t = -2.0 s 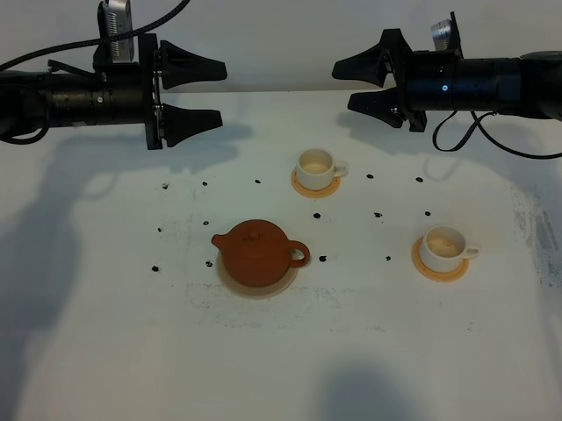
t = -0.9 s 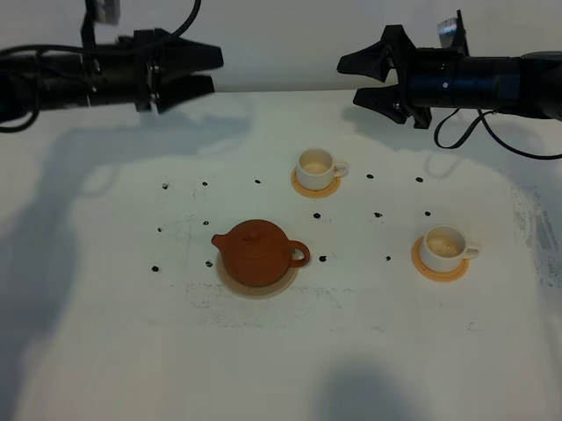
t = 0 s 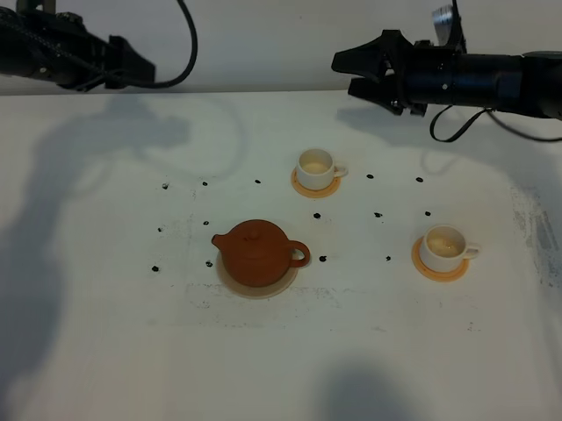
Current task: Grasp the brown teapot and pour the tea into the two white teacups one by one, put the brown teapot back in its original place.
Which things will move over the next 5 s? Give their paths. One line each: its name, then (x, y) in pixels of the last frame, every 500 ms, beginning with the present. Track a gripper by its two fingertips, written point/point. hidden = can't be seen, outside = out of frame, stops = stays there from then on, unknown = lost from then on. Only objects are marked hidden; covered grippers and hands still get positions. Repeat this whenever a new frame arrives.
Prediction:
left gripper: (155, 72)/(127, 70) (121, 87)/(106, 73) (127, 67)/(109, 54) (113, 92)/(97, 80) (97, 125)/(84, 115) (107, 156)/(95, 146) (122, 162)/(113, 150) (170, 154)/(161, 141) (217, 146)/(209, 133) (242, 146)/(235, 130) (257, 148)/(251, 130)
right gripper: (332, 62)/(349, 88) (369, 55)/(394, 60) (423, 24)/(449, 33) outside outside outside outside outside outside outside outside

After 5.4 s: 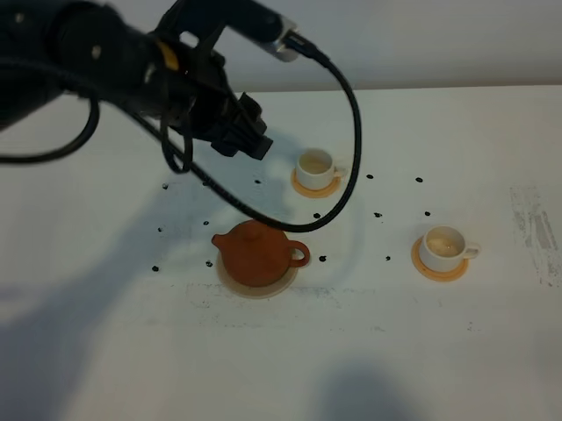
left gripper: (267, 150)/(263, 131) (293, 183)/(291, 155) (304, 205)/(307, 172) (301, 208)/(309, 174) (301, 215)/(311, 180) (292, 241)/(307, 206) (282, 266)/(303, 233) (276, 277)/(295, 240) (293, 280)/(306, 246) (294, 291)/(307, 260) (296, 300)/(310, 270)

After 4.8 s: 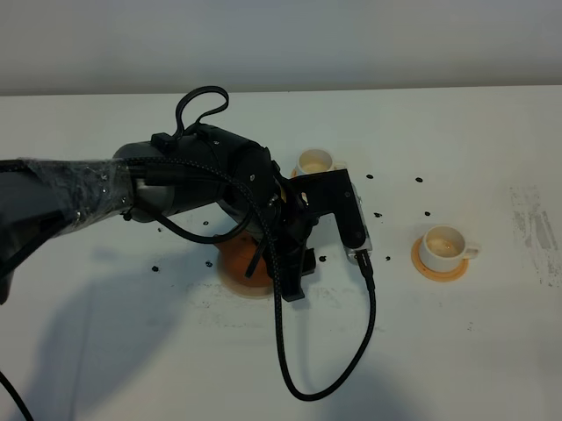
brown teapot: (257, 253) (257, 253) (258, 255) (258, 257) (254, 257) (252, 259) (250, 262) stops
round beige teapot coaster: (257, 266) (257, 266) (258, 268) (258, 269) (254, 269) (253, 270) (251, 275) (251, 277) stops
left gripper: (294, 297)/(307, 268) (298, 303)/(312, 273) (301, 312)/(313, 283) (297, 315)/(310, 288) (289, 310)/(301, 287) (289, 313)/(300, 292) (287, 322)/(298, 304) (285, 326)/(294, 307) (283, 330)/(291, 310) (285, 330)/(292, 311) (288, 327)/(297, 310)

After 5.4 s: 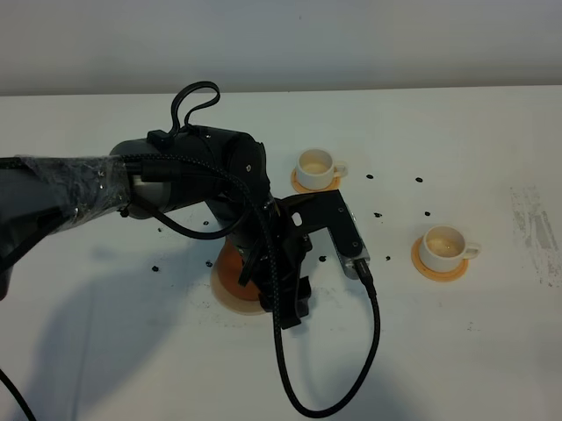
left gripper: (291, 325)/(300, 310) (305, 322)/(318, 303) (320, 320)/(335, 296) (338, 325)/(357, 295) (328, 357)/(344, 317) (360, 339)/(356, 306) (356, 325)/(348, 292) (352, 323)/(344, 291) (349, 332)/(341, 300) (335, 345)/(328, 315) (328, 349)/(323, 318)

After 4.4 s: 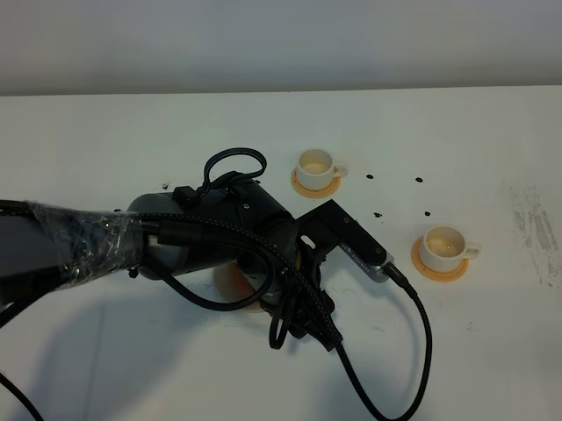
left gripper: (336, 345)/(328, 314) (331, 347)/(325, 317) (321, 351)/(317, 320) (311, 355)/(308, 324) (302, 359)/(301, 327) (293, 361)/(293, 329) (280, 364)/(284, 332) (269, 367)/(277, 333) (268, 367)/(278, 334) (297, 352)/(305, 320) (309, 331)/(308, 304)

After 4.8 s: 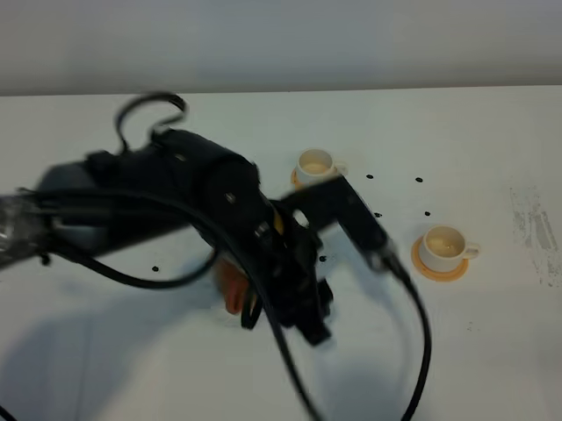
left gripper: (321, 339)/(324, 309) (297, 322)/(290, 298) (273, 304)/(256, 288) (258, 295)/(238, 283) (248, 292)/(230, 281) (239, 289)/(223, 280) (252, 291)/(231, 288) (265, 293)/(240, 295) (273, 292)/(243, 298) (279, 289)/(243, 298) (280, 289)/(244, 298)

